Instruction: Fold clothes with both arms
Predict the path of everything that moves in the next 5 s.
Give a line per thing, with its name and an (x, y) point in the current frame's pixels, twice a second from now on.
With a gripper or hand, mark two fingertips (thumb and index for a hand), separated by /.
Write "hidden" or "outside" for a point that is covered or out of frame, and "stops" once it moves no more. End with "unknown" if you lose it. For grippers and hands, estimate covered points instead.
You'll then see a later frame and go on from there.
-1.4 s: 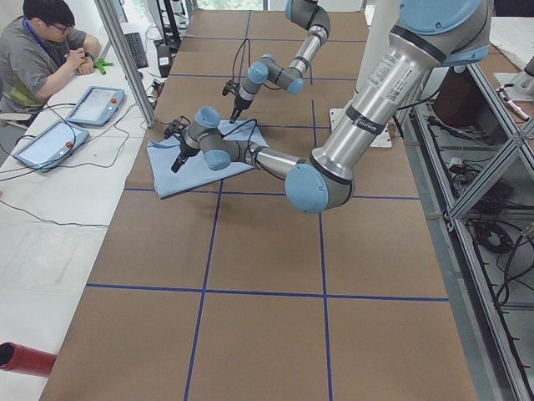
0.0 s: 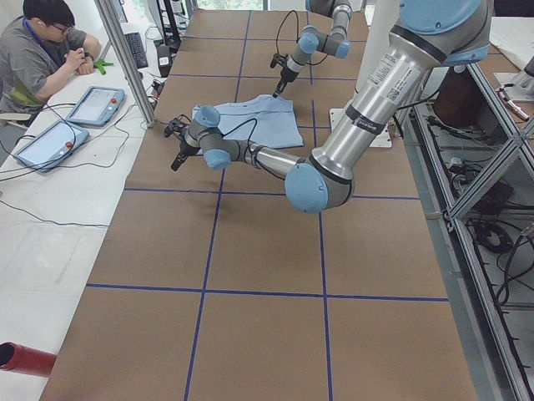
robot's right gripper: (275, 98)/(275, 98) (283, 102)/(284, 98) (287, 108)/(286, 96) (298, 112)/(294, 103) (300, 112)/(297, 105) (297, 110)/(296, 107) (294, 108)/(293, 106) (295, 111)/(292, 104) (296, 111)/(293, 105) stops

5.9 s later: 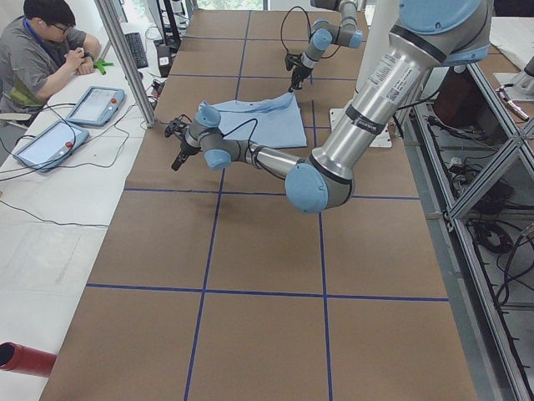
human hand on the left: (79, 48)/(83, 53) (79, 48)/(83, 53) (79, 48)/(84, 53) (80, 48)/(84, 52) (80, 48)/(84, 52) (80, 48)/(84, 53) (79, 48)/(84, 52) (79, 48)/(83, 52) (78, 48)/(83, 51) (72, 45)/(76, 46) (66, 42)/(70, 40)
robot's left gripper: (175, 169)/(186, 155) (175, 169)/(186, 155) (177, 164)/(188, 150) (218, 145)/(224, 127) (269, 132)/(267, 112) (297, 136)/(293, 121) (306, 144)/(302, 130) stops
robot's right gripper: (291, 93)/(291, 93) (299, 94)/(299, 94) (299, 98)/(300, 95) (290, 95)/(293, 91) (277, 88)/(284, 87) stops

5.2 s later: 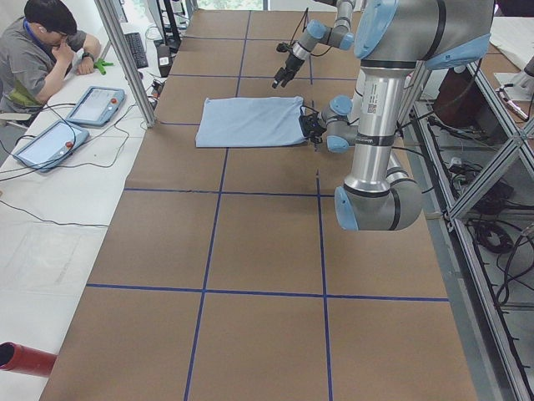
human hand on the left: (63, 41)/(68, 38) (70, 44)/(74, 44) (76, 47)/(80, 49) (81, 49)/(86, 53) stops
robot's left gripper: (307, 139)/(306, 134) (306, 136)/(306, 135) (306, 135)/(306, 134) (307, 135)/(306, 134) (307, 135)/(306, 134) (307, 134)/(306, 134) (307, 134)/(306, 134) (307, 134)/(306, 133) (307, 127)/(307, 126) (316, 103)/(316, 102) (312, 98)/(312, 97)
robot's right gripper: (274, 89)/(282, 88) (279, 93)/(288, 92) (291, 101)/(299, 100) (296, 109)/(304, 107) (295, 111)/(303, 108) (293, 110)/(299, 109) (293, 111)/(299, 109) (294, 111)/(297, 110) (294, 108)/(295, 108) (302, 87)/(303, 87) (299, 85)/(299, 84)

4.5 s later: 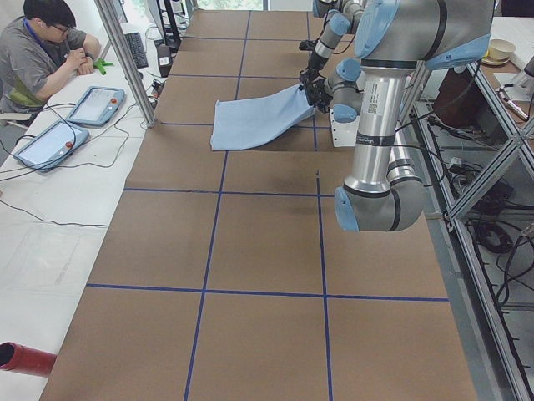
light blue shirt: (258, 121) (260, 123) (261, 124) (258, 126) (255, 126) (250, 126) stops
robot's left gripper: (315, 105)/(315, 104) (314, 98)/(314, 97) (282, 107)/(282, 106) (257, 122)/(257, 122) (244, 134)/(244, 133) (239, 135)/(239, 135) (237, 140)/(237, 136) (235, 140)/(238, 125) stops
robot's right gripper: (301, 89)/(302, 89) (300, 84)/(301, 84) (281, 90)/(281, 90) (261, 100)/(261, 100) (248, 107)/(249, 107) (241, 107)/(242, 107) (236, 105)/(238, 103) (238, 110)/(245, 103) (242, 117)/(246, 105) (223, 106)/(228, 93) (202, 89)/(208, 78)

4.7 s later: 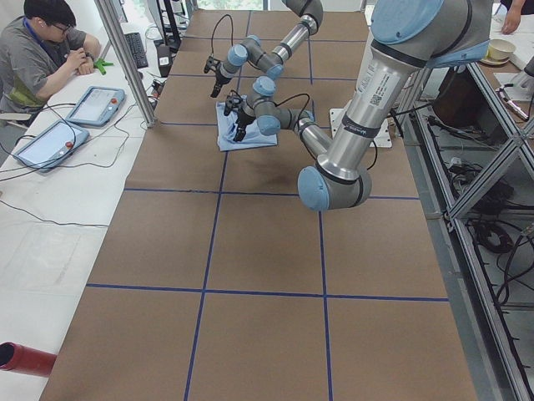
human hand on the left: (81, 48)/(86, 53) (80, 48)/(85, 53) (80, 48)/(84, 53) (80, 48)/(84, 53) (81, 49)/(85, 53) (81, 49)/(86, 53) (82, 49)/(87, 53) (70, 39)/(76, 43) (57, 27)/(62, 28) (54, 19)/(58, 18) (52, 16)/(55, 14)
robot's left gripper: (235, 141)/(237, 125) (236, 143)/(238, 128) (236, 137)/(235, 127) (234, 135)/(232, 127) (234, 137)/(232, 129) (236, 136)/(234, 131) (233, 134)/(233, 133) (218, 140)/(218, 140) (213, 143)/(213, 140) (213, 141)/(215, 126) (212, 143)/(215, 126)
robot's right gripper: (213, 98)/(217, 85) (199, 85)/(205, 76) (199, 85)/(205, 75) (200, 86)/(205, 76) (200, 86)/(206, 76) (201, 86)/(206, 76) (201, 86)/(206, 76) (201, 86)/(207, 76) (201, 86)/(206, 77) (208, 99)/(215, 90) (223, 108)/(227, 96)

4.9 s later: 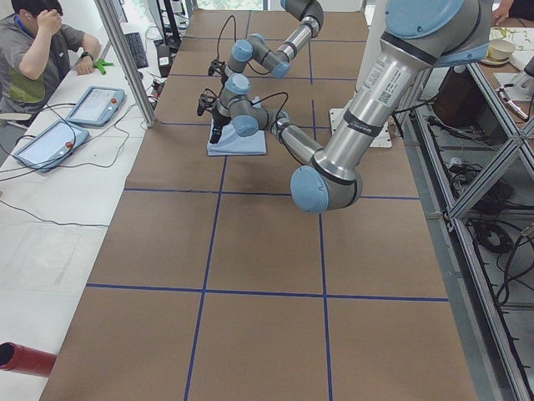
human hand on the left: (52, 13)/(55, 10) (52, 30)/(56, 30) (52, 48)/(56, 50) (51, 63)/(55, 66) (43, 58)/(45, 58) (34, 52)/(35, 51) (24, 39)/(22, 35) (8, 7)/(5, 3) (16, 39)/(18, 39) (25, 71)/(30, 75) outside
human hand on the right: (74, 67)/(78, 73) (70, 59)/(74, 64) (65, 51)/(70, 55) (61, 44)/(66, 47) (61, 45)/(66, 49) (62, 47)/(67, 50) (57, 48)/(62, 51) (39, 43)/(43, 48) (30, 34)/(31, 35) (21, 24)/(19, 23) (12, 16)/(9, 14)
robot's left gripper: (212, 143)/(215, 126) (212, 143)/(216, 127) (213, 144)/(216, 127) (213, 143)/(216, 126) (214, 140)/(217, 123) (220, 133)/(224, 116) (215, 130)/(226, 116) (204, 185)/(220, 169) (216, 247)/(228, 223) (233, 273)/(243, 246) (234, 275)/(244, 249)
robot's right gripper: (219, 107)/(225, 96) (233, 112)/(233, 98) (239, 111)/(238, 96) (229, 101)/(227, 85) (215, 88)/(213, 73) (211, 77)/(210, 66) (215, 36)/(213, 27) (236, 12)/(232, 4) (257, 16)/(253, 9) (262, 19)/(258, 13) (262, 20)/(259, 13)

